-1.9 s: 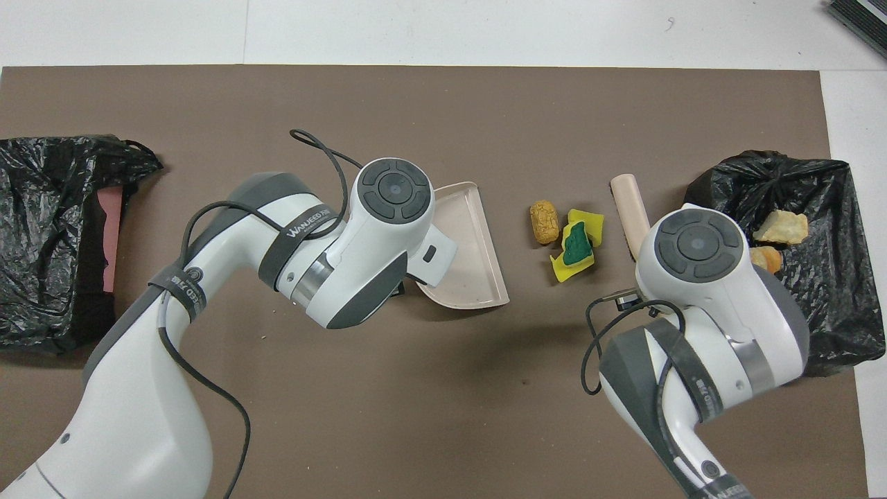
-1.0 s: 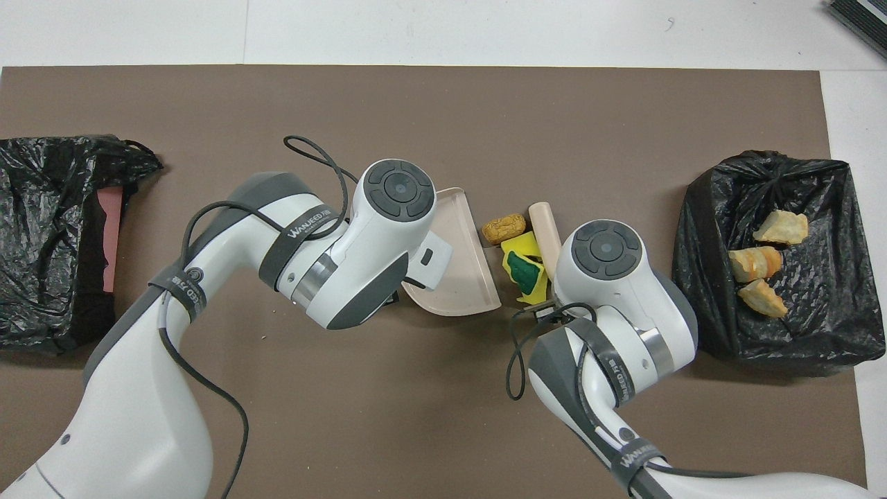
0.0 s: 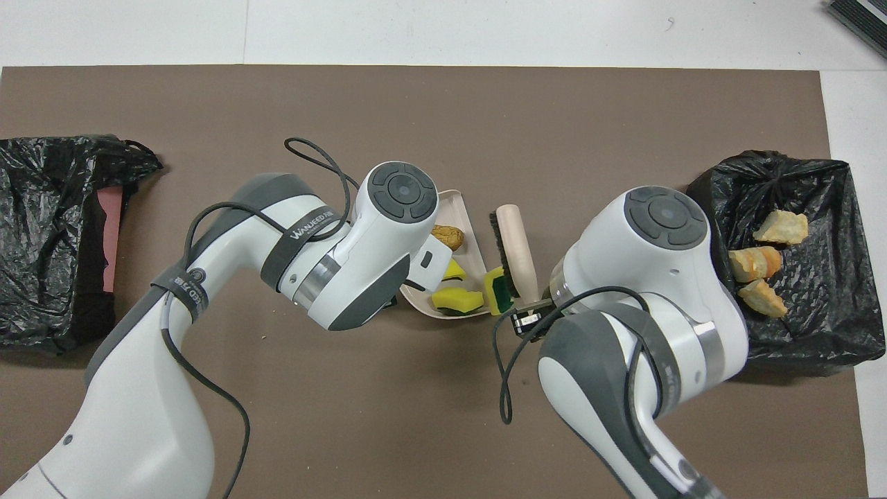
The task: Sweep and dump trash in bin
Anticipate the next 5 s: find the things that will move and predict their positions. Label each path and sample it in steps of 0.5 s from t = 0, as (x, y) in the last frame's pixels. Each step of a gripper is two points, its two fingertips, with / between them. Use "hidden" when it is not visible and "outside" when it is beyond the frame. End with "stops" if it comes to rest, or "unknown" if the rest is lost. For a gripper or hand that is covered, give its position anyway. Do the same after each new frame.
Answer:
beige dustpan: (431, 259) (430, 260) (428, 262) (416, 246) (397, 218) (363, 203) (281, 190) (191, 205) (32, 238) (0, 258) hidden
beige hand brush: (527, 288) (555, 301) (529, 311) (501, 309) (506, 312) (505, 349) (465, 404) (462, 413) (456, 423) stops
brown oval nugget: (443, 237) (443, 238) (446, 239) (428, 221) (394, 193) (358, 178) (287, 163) (199, 177) (40, 206) (1, 228) (21, 205)
yellow sponge piece: (448, 272) (448, 272) (445, 269) (422, 247) (386, 217) (349, 203) (275, 188) (183, 201) (21, 230) hidden (0, 219)
yellow sponge piece: (456, 298) (458, 301) (452, 303) (428, 282) (396, 250) (360, 238) (279, 226) (182, 242) (10, 273) hidden hidden
green and yellow sponge piece: (498, 290) (505, 290) (486, 291) (460, 276) (439, 251) (400, 236) (321, 228) (225, 245) (56, 281) (9, 300) hidden
robot's left gripper: (370, 286)/(364, 269) (369, 288)/(364, 272) (377, 292)/(372, 276) (371, 275)/(366, 259) (337, 252)/(332, 236) (296, 235)/(291, 220) (201, 214)/(199, 197) (70, 213)/(73, 194) outside outside outside
robot's right gripper: (562, 337)/(547, 341) (597, 345)/(583, 349) (529, 351)/(515, 354) (502, 350)/(488, 353) (530, 352)/(515, 356) (504, 410)/(487, 410) (472, 450)/(456, 450) (475, 450)/(457, 450) (481, 445)/(440, 445) (498, 393)/(442, 391) (563, 308)/(503, 304)

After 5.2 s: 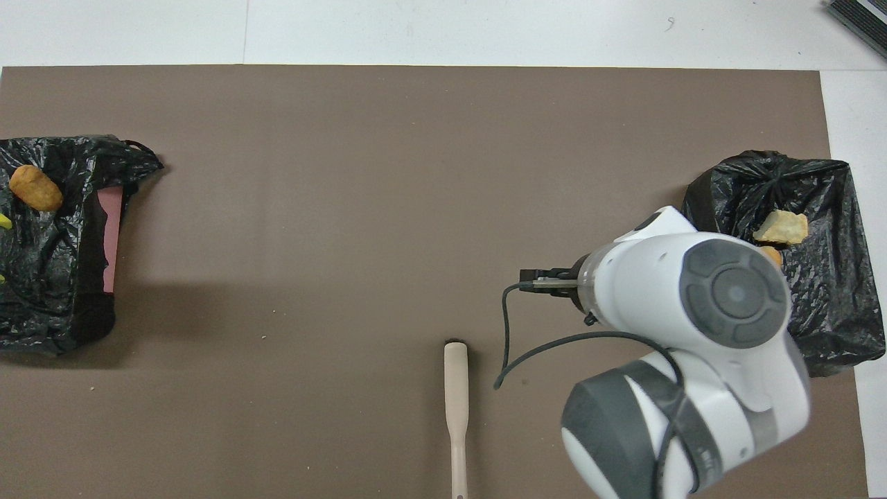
beige dustpan: hidden hidden hidden (47, 233) (121, 230) (259, 215) (367, 221) (424, 216) (440, 212) (450, 209) (450, 209)
robot's left gripper: outside outside outside outside (112, 273)/(97, 256) (250, 281)/(230, 271) (385, 279)/(365, 275) (442, 274)/(424, 273) (461, 252)/(434, 254) (419, 203)/(367, 215) (331, 168)/(279, 187)
robot's right gripper: (601, 282)/(539, 278) (677, 248)/(610, 246) (789, 232)/(715, 229) (875, 237)/(796, 233) outside/(818, 237) outside/(822, 245) stops

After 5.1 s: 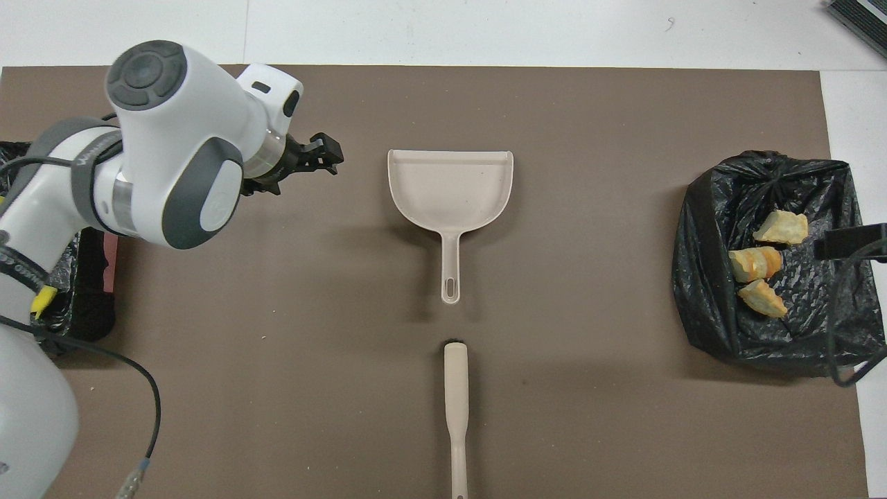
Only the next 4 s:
robot's left gripper: (318, 165)/(266, 184) (178, 166)/(116, 172) (149, 174)/(82, 179) (153, 173)/(86, 178) (97, 178)/(21, 179) (50, 214)/outside (59, 237)/outside (73, 242)/outside (66, 238)/outside

